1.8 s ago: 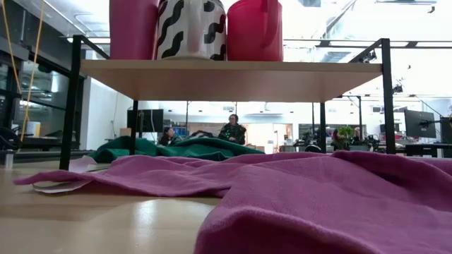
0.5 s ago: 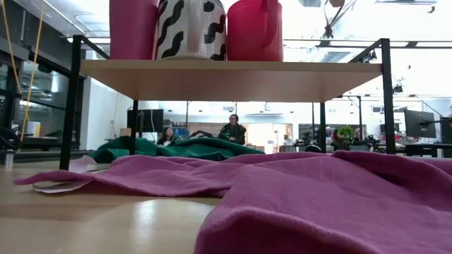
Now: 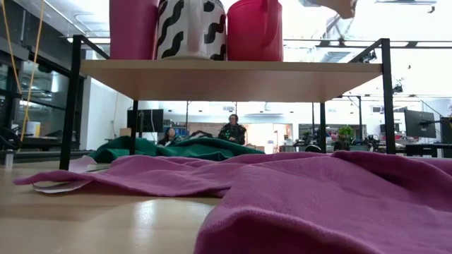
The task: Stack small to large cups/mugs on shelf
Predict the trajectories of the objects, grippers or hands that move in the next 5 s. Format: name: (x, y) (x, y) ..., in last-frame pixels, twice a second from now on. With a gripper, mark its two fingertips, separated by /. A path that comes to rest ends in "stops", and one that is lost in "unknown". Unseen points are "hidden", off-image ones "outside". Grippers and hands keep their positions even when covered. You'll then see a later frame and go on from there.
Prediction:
round tan mug: (338, 0) (340, 3) (329, 7) (327, 8) (325, 7) (327, 6) (330, 4) (326, 1) hidden hidden hidden

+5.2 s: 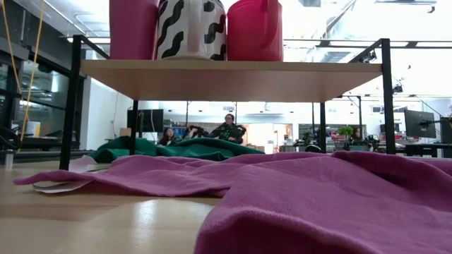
round tan mug: hidden hidden (350, 0) (344, 1) (339, 6) (335, 15) (332, 20) (329, 25) (325, 31) (322, 37) (320, 40)
robot's right gripper: outside outside outside outside outside outside outside outside (330, 3)/(330, 3) (327, 17)/(327, 17) (324, 22)/(324, 22)

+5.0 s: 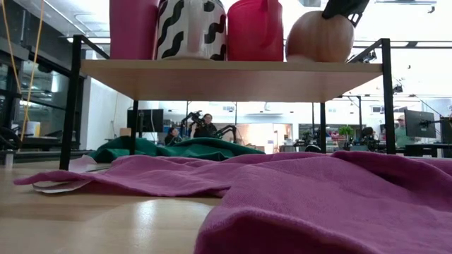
robot's right gripper: (324, 22)/(324, 22) (329, 21)/(329, 22) (328, 22)/(326, 27) (321, 3)/(320, 9) outside outside outside outside outside outside (339, 57)/(338, 60)

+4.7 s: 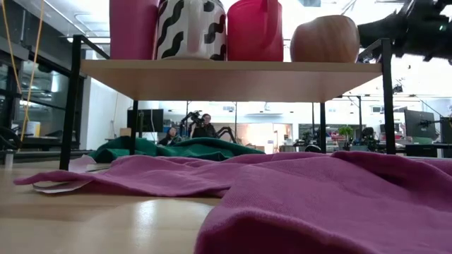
robot's right gripper: (345, 28)/(344, 31) (339, 71)/(338, 74) (346, 92)/(345, 95) (351, 113)/(350, 116) stops

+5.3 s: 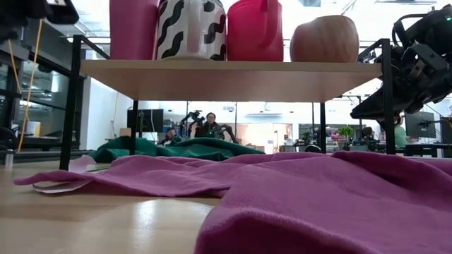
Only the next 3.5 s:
robot's left gripper: outside outside (55, 0)/outside stops

